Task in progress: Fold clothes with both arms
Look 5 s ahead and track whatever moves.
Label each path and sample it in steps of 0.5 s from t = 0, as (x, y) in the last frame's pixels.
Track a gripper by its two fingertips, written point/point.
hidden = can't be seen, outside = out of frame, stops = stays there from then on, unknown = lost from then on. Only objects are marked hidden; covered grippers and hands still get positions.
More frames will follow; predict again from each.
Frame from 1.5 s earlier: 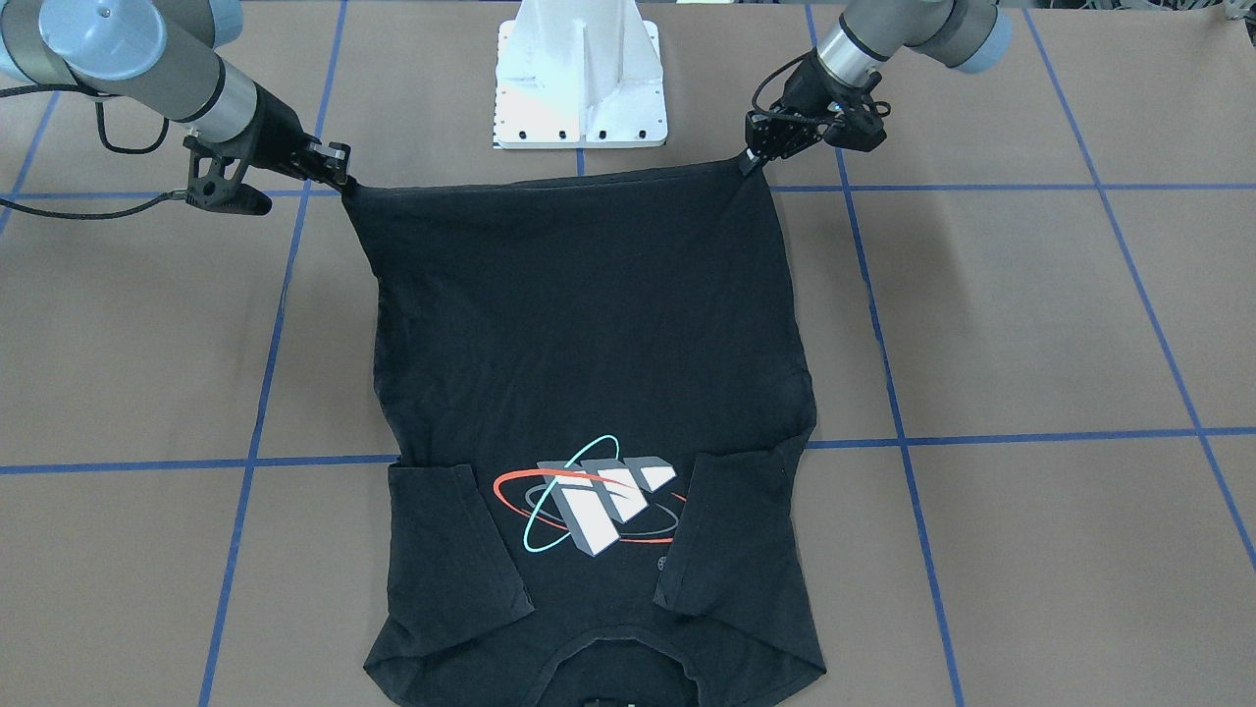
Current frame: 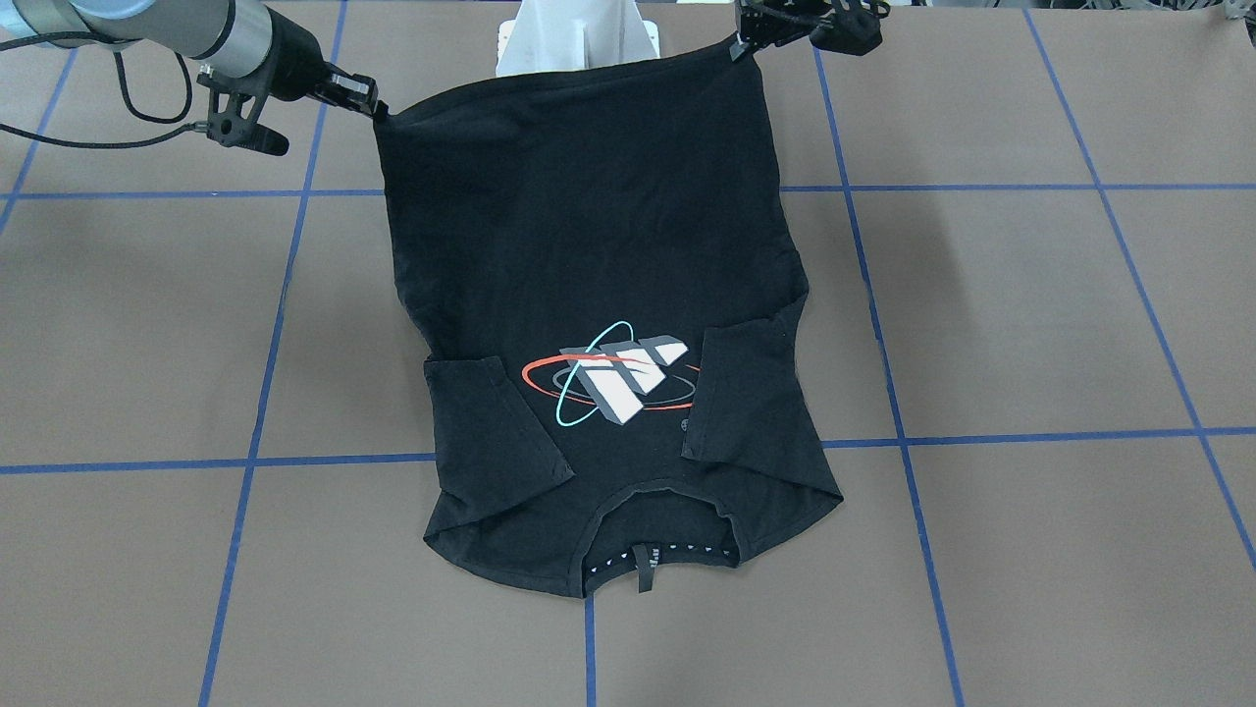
black T-shirt: (606, 318) (612, 361) (617, 396) (618, 407) (619, 419) (620, 427) (620, 429) (621, 431) stops
robot's left gripper: (733, 61)/(731, 61) (762, 124)/(760, 123) (799, 243)/(797, 243) (858, 340)/(856, 340) (851, 385)/(850, 385) (834, 397)/(833, 397) (837, 431)/(835, 432) (852, 447)/(851, 448) (867, 467)/(865, 467) (873, 484)/(871, 484) (855, 482)/(854, 483)
robot's right gripper: (384, 114)/(383, 114) (372, 191)/(371, 191) (351, 285)/(350, 284) (340, 374)/(339, 374) (337, 433)/(336, 433) (361, 465)/(360, 464) (362, 484)/(361, 483) (362, 508)/(361, 507) (359, 533)/(358, 532) (349, 547)/(347, 546) (364, 545)/(363, 545)

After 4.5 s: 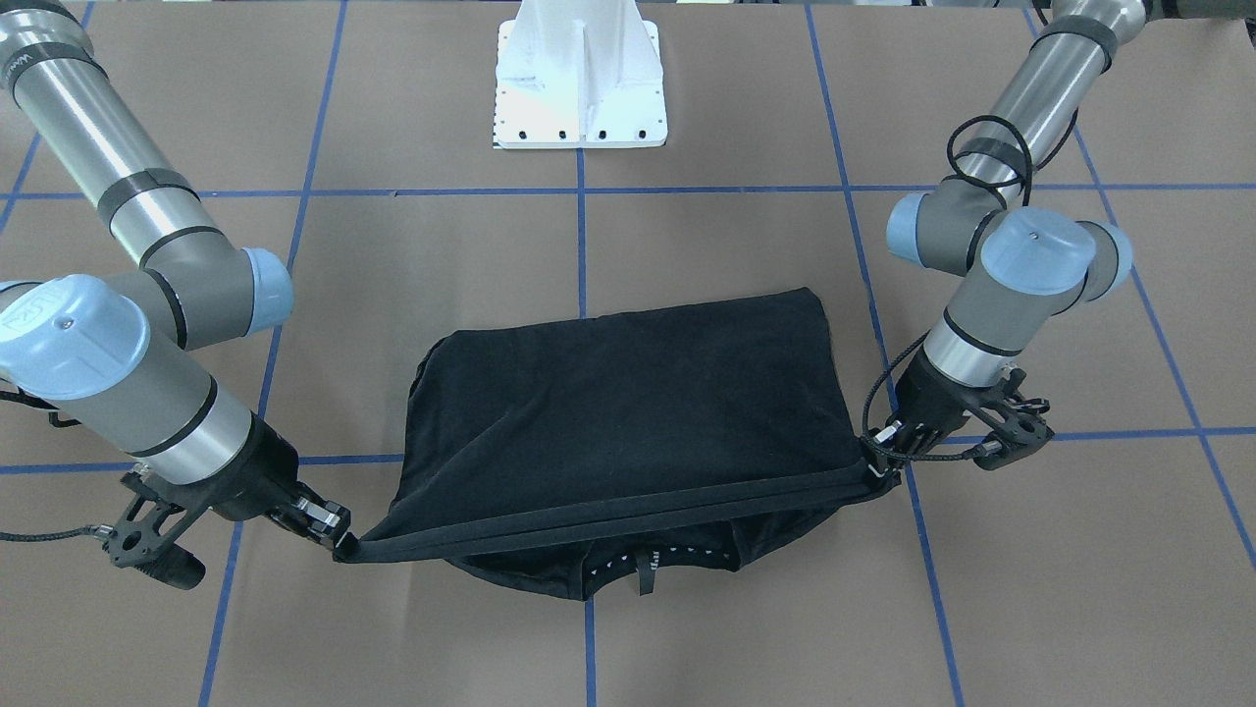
black T-shirt: (628, 438) (628, 438) (627, 440) (626, 442) (626, 444) (626, 444) (626, 444) (626, 444) (626, 444) (625, 432) (618, 385)
robot's left gripper: (873, 484)/(871, 484) (855, 482)/(854, 483) (848, 475)/(846, 476) (881, 472)/(841, 482) (894, 461)/(839, 474) stops
robot's right gripper: (349, 547)/(347, 546) (364, 545)/(363, 545) (387, 535)/(386, 534) (408, 530)/(375, 520) (440, 439)/(380, 428) (442, 363)/(384, 353) (456, 350)/(398, 340) (468, 353)/(410, 343) (461, 358)/(430, 351) (448, 335)/(447, 335) (476, 225)/(474, 225)

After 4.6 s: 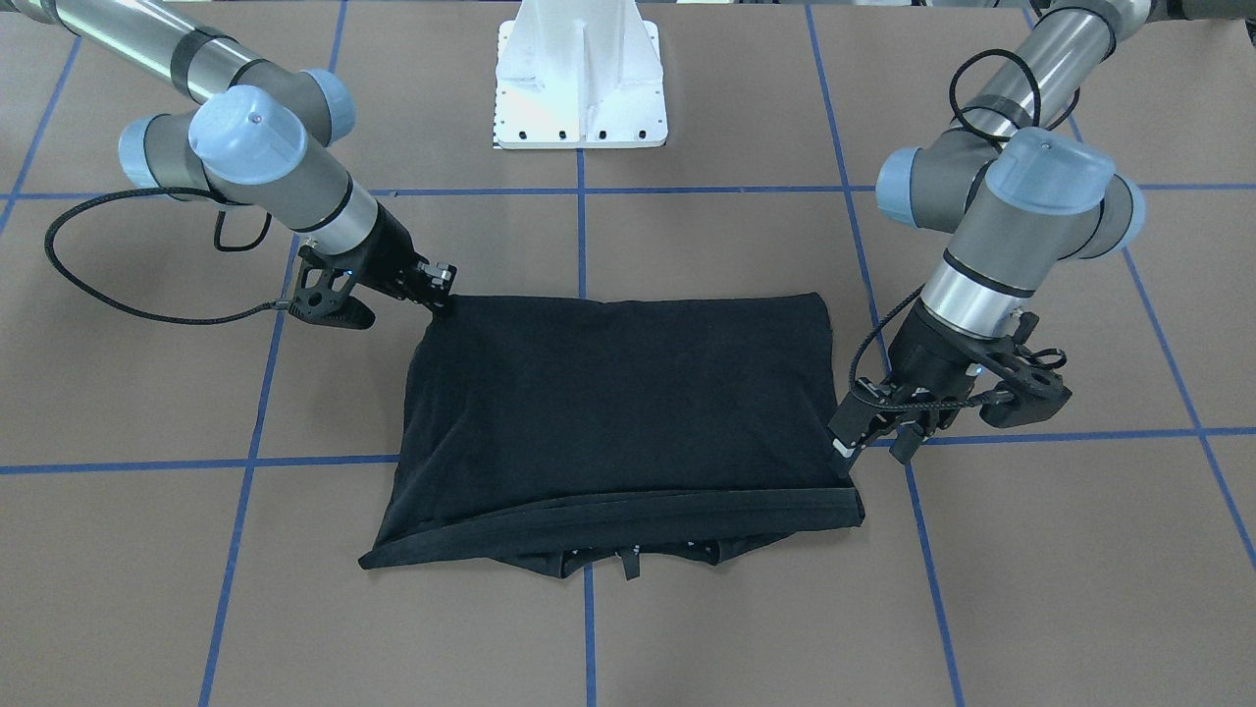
black T-shirt: (624, 426) (616, 368) (608, 309) (603, 273) (603, 273) (603, 273) (603, 273) (603, 273) (602, 273) (600, 273) (595, 286)
robot's left gripper: (896, 459)/(839, 470) (898, 458)/(841, 469) (898, 458)/(840, 469) (896, 456)/(837, 464) (877, 397)/(822, 397) (863, 337)/(813, 332) (827, 310)/(779, 306) (821, 302)/(773, 299) (812, 297)/(768, 294) (785, 296)/(778, 295) (766, 297)/(765, 297)
robot's right gripper: (448, 311)/(446, 311) (500, 183)/(498, 183) (544, 77)/(540, 77) (547, 108)/(505, 106) (518, 187)/(464, 179) (505, 223)/(452, 216) (500, 231)/(446, 223) (498, 232)/(445, 225) stops

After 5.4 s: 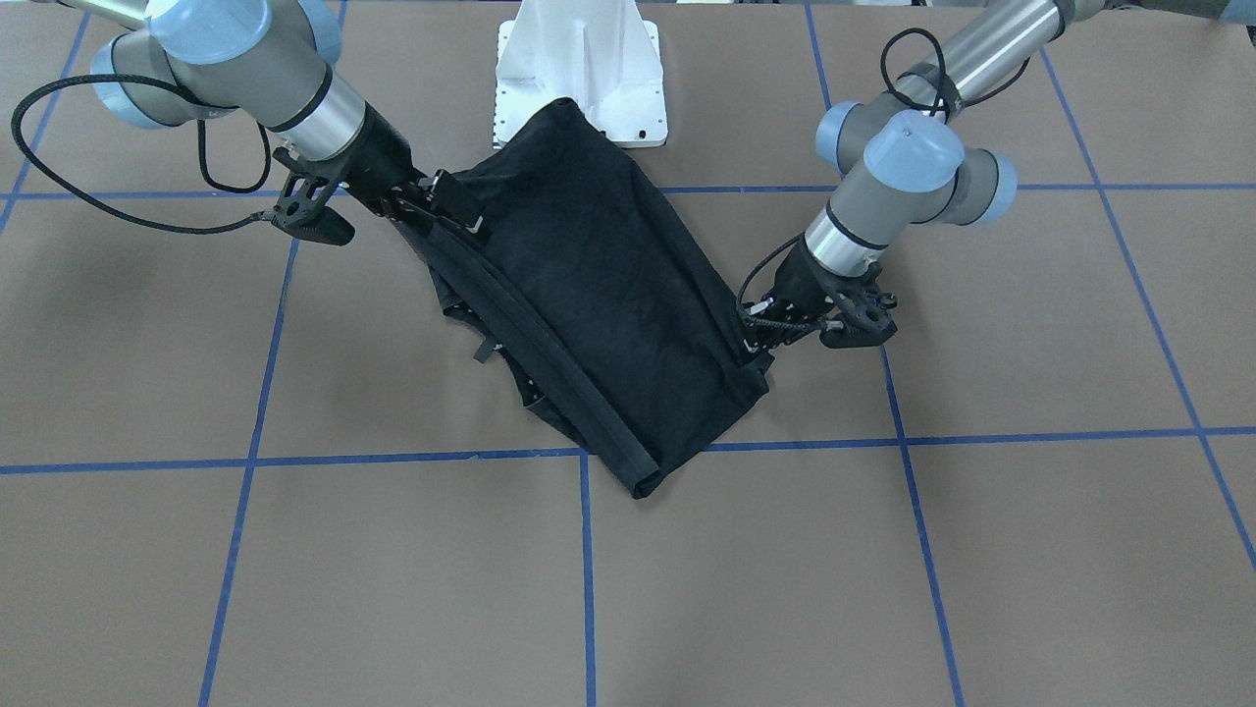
black T-shirt: (591, 297) (602, 345) (613, 393) (622, 424) stops
robot's left gripper: (747, 359)/(746, 360) (748, 454)/(747, 455) (742, 544)/(741, 545) (764, 574)/(762, 574) (773, 564)/(738, 572) (783, 531)/(722, 538) (784, 516)/(724, 520) (834, 440)/(781, 437) (859, 386)/(809, 378) stops
robot's right gripper: (485, 241)/(432, 233) (473, 253)/(420, 245) (466, 259)/(414, 251) (461, 265)/(408, 259) (479, 264)/(422, 269) (480, 240)/(422, 258) (502, 235)/(443, 253) (548, 237)/(485, 245) (541, 240)/(472, 252) (516, 255)/(451, 269) (521, 257)/(459, 272)

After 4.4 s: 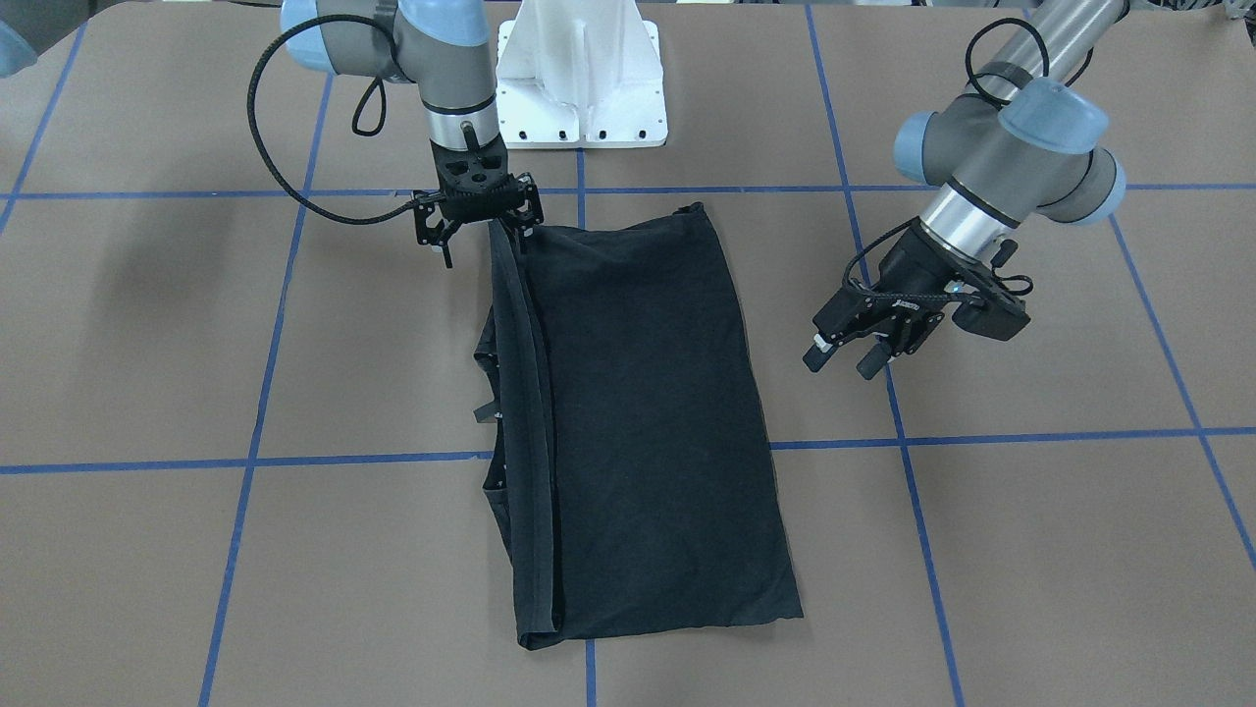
robot's right gripper: (519, 251)/(453, 264) (518, 258)/(455, 272) (529, 259)/(467, 274) (533, 261)/(472, 276) (528, 265)/(467, 279) (517, 279)/(454, 292) (491, 299)/(426, 312) (460, 311)/(391, 324) (500, 291)/(432, 307) (527, 278)/(462, 295) (521, 285)/(457, 302)

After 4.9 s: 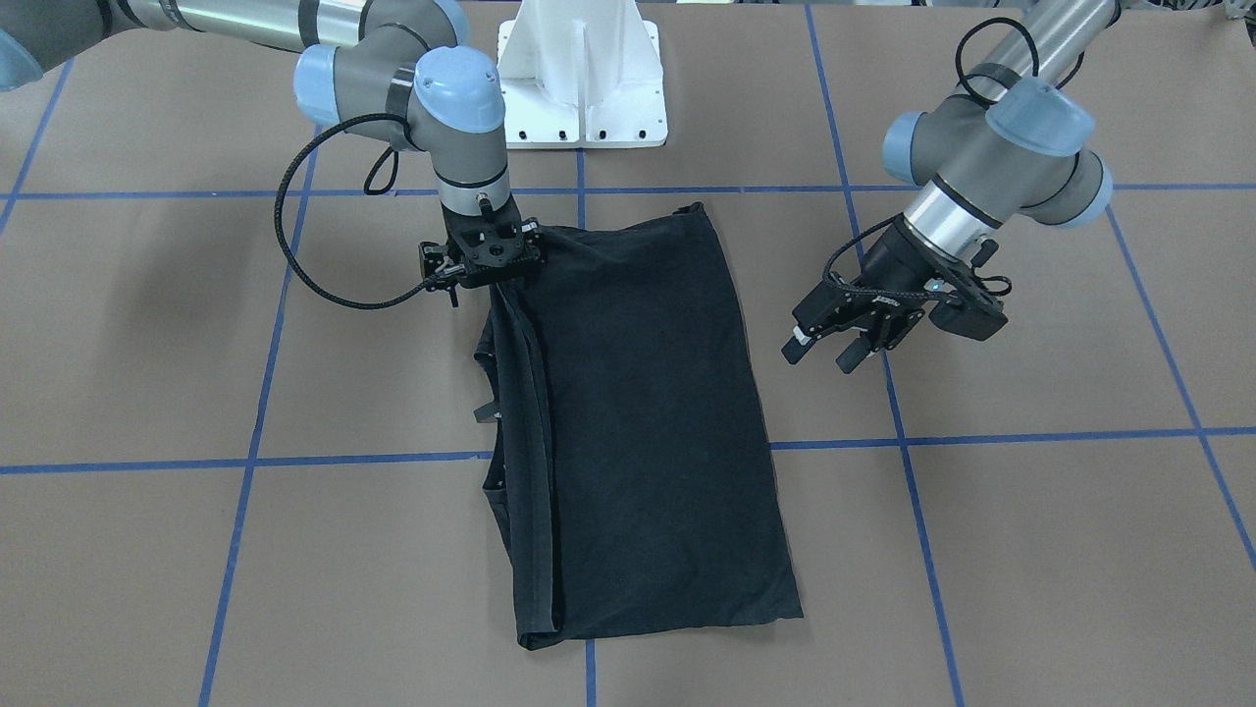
robot's right gripper: (522, 285)/(458, 301) (514, 287)/(451, 303) (496, 298)/(432, 313) (445, 321)/(377, 335) (451, 305)/(380, 322) (504, 241)/(439, 261) (515, 222)/(466, 238) (509, 231)/(464, 245) (499, 239)/(478, 246) (495, 241)/(486, 243) (489, 237)/(489, 237)

